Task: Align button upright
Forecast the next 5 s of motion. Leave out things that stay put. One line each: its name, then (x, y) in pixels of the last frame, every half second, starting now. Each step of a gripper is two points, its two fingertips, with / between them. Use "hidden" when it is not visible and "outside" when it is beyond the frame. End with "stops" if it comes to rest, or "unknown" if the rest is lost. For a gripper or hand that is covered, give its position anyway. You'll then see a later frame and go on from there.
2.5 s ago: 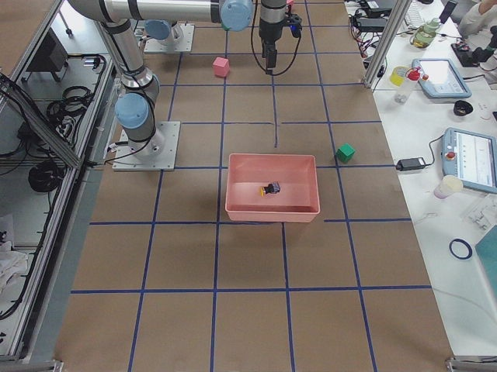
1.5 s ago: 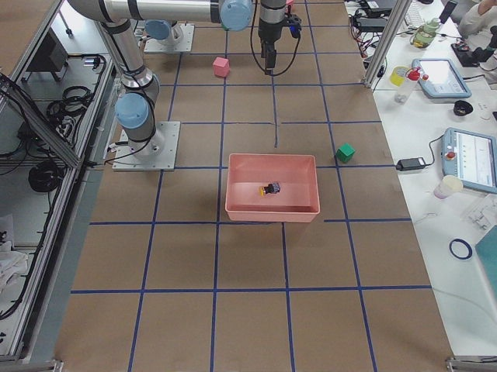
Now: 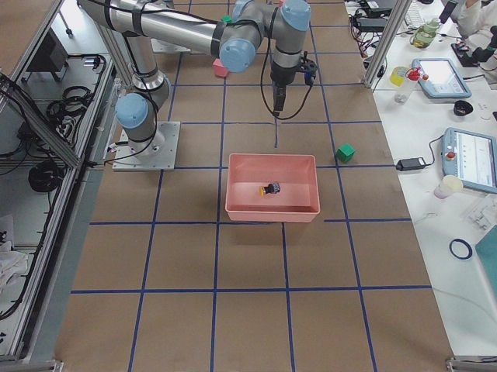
black push button with yellow cap: (270, 189) (270, 189) (270, 189) (270, 189) (270, 189) (270, 190) (270, 191) (272, 185) (273, 179) (279, 158) (290, 119)
robot's right gripper: (277, 99)/(276, 117) (281, 128)/(282, 147) (279, 152)/(279, 171) (278, 165)/(277, 184) (277, 176)/(275, 195) (276, 181)/(273, 200) (273, 184)/(269, 201) (269, 189)/(267, 198) (271, 180)/(269, 189) (284, 159)/(284, 169) (295, 112)/(295, 121)

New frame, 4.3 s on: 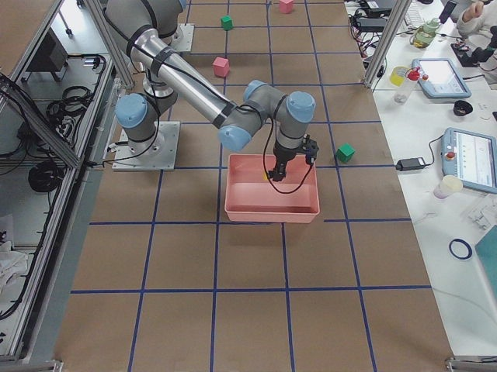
black push button with yellow cap: (274, 176) (285, 137) (295, 101) (292, 91) (289, 82) stops
robot's left gripper: outside outside outside outside outside outside outside outside outside/(262, 9) (264, 23)/(262, 33) (276, 20)/(274, 31)
robot's right gripper: (277, 171)/(276, 180) (292, 134)/(292, 143) (297, 98)/(297, 105) (298, 83)/(296, 90) (292, 76)/(289, 83) (289, 77)/(287, 83) (291, 76)/(288, 83) (292, 69)/(288, 81) (287, 63)/(287, 77) (275, 62)/(277, 77) (274, 54)/(277, 69)

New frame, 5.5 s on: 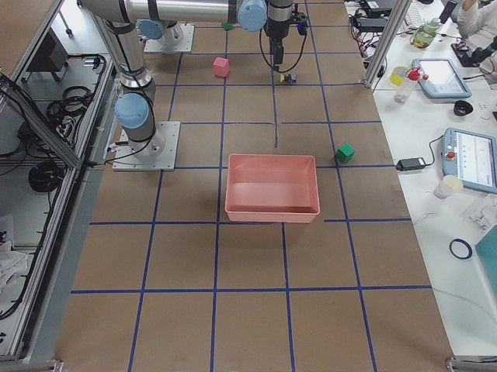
black push button with yellow cap: (288, 78) (288, 78) (288, 78) (288, 78) (288, 78) (288, 78) (289, 75) (290, 71) (283, 69) (276, 67) (273, 70)
robot's left gripper: (275, 30)/(275, 40) (275, 49)/(275, 58) (283, 60)/(282, 69) (284, 67)/(283, 75) (283, 71)/(283, 79) (284, 74)/(284, 81) (285, 75)/(285, 80) (286, 68)/(286, 73) (286, 59)/(285, 64) (273, 61)/(275, 65) (269, 64)/(273, 68)

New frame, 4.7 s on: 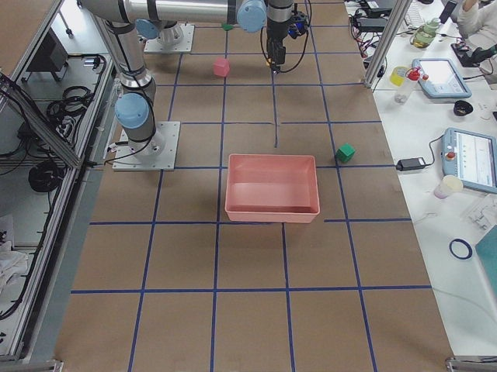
black push button with yellow cap: (273, 66) (273, 72) (273, 73) (272, 75) stops
robot's left gripper: (269, 62)/(272, 66) (270, 68)/(276, 71) (268, 70)/(274, 74) (268, 71)/(274, 75) (269, 72)/(277, 77) (272, 63)/(284, 70) (277, 34)/(285, 40) outside/(270, 7) outside outside outside

